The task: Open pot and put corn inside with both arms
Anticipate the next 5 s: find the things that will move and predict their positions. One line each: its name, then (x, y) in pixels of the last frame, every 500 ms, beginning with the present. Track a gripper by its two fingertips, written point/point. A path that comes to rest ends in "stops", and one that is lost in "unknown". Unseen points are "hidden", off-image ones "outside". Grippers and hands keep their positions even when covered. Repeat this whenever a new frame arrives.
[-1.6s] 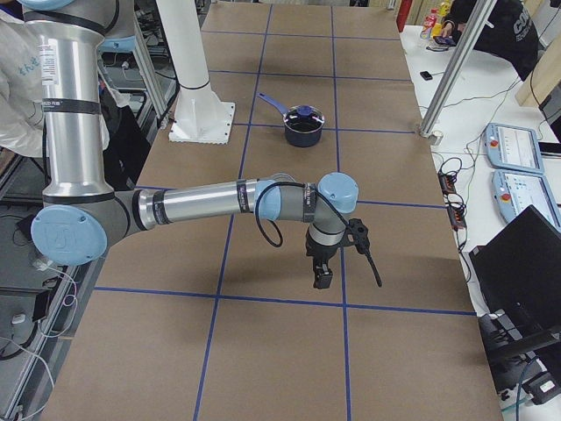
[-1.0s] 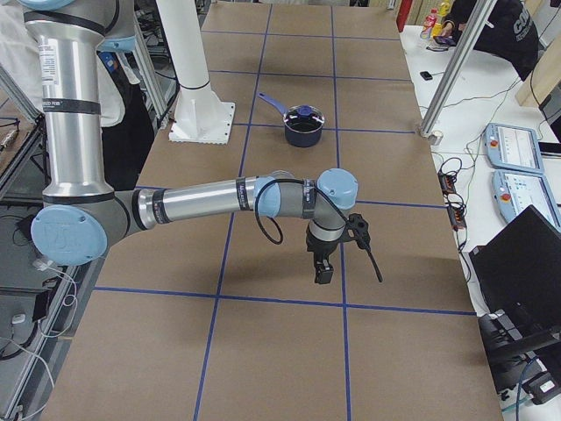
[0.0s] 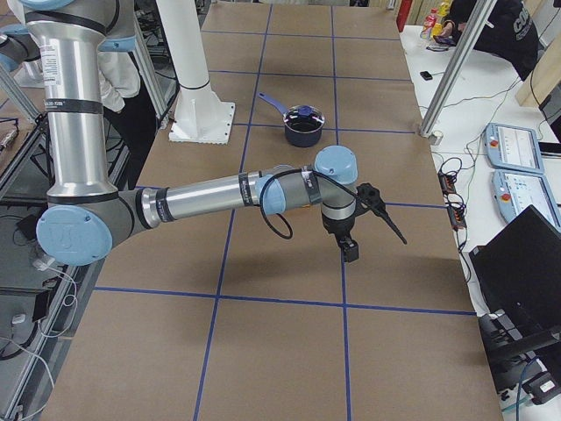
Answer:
glass pot lid with blue knob: (304, 116) (304, 116) (304, 116) (304, 116) (304, 116) (304, 116) (304, 116) (304, 116) (304, 116) (304, 116) (307, 104)
robot's left gripper: outside outside (333, 12)/(328, 17) (322, 44)/(320, 51) (313, 70)/(312, 81) (307, 93)/(306, 105) (304, 102)/(303, 114) (305, 105)/(304, 117) (307, 108)/(306, 119) stops
robot's right gripper: (332, 233)/(348, 259) (338, 230)/(353, 255) (338, 222)/(349, 248) (337, 222)/(348, 247) stops

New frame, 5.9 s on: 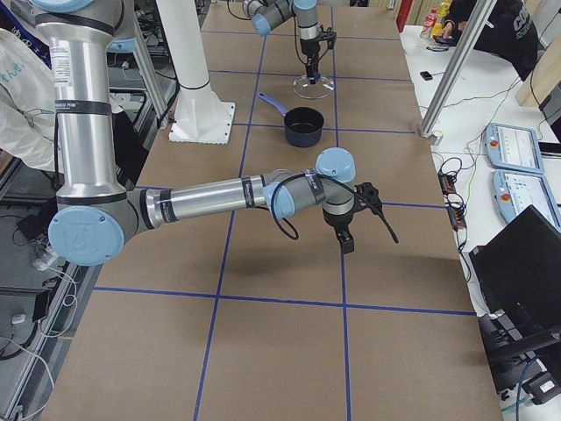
glass pot lid with blue knob: (313, 85) (308, 57) (303, 29) (295, 27) (293, 36) (295, 44) (298, 48) stops
robot's left gripper: (317, 81)/(314, 89) (321, 39)/(316, 45) (311, 20)/(305, 26) (298, 21)/(292, 26) (293, 32)/(289, 36) (300, 41)/(295, 45) (303, 44)/(298, 48) (304, 44)/(298, 49) (305, 43)/(298, 48) (312, 25)/(305, 32) outside/(311, 1)
robot's right gripper: (334, 225)/(345, 250) (334, 226)/(345, 251) (334, 226)/(344, 251) (334, 226)/(344, 251) (334, 225)/(345, 251) (334, 225)/(345, 251) (334, 226)/(345, 251) (334, 226)/(344, 251) (334, 226)/(344, 251) (334, 224)/(343, 249) (333, 215)/(340, 240)

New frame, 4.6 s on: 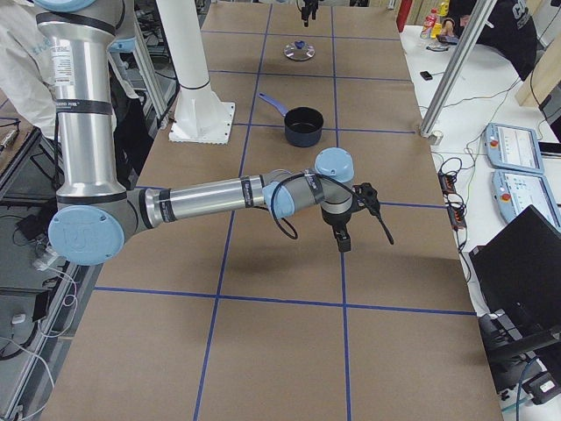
yellow corn cob: hidden hidden (295, 201) (295, 201) (295, 201) (296, 198) (304, 165) (313, 132) (311, 118) (304, 122) (302, 127)
robot's left gripper: (315, 17)/(308, 24) outside outside outside outside outside outside outside stops
robot's right gripper: (333, 223)/(342, 248) (333, 209)/(339, 233) (318, 191)/(320, 213) (301, 183)/(302, 202) (296, 188)/(296, 205) (296, 194)/(296, 202) (303, 169)/(303, 177) (317, 126)/(317, 134) (312, 113)/(311, 121) (306, 114)/(305, 122) (311, 107)/(308, 122)

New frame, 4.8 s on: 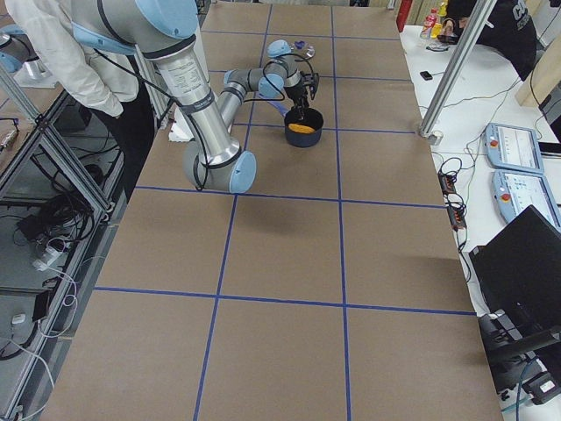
robot's right gripper: (307, 108)/(304, 122) (321, 111)/(318, 126) (349, 136)/(352, 153) (356, 188)/(367, 210) (322, 252)/(329, 281) (309, 272)/(314, 303) (306, 276)/(310, 307) (305, 276)/(309, 308) stops

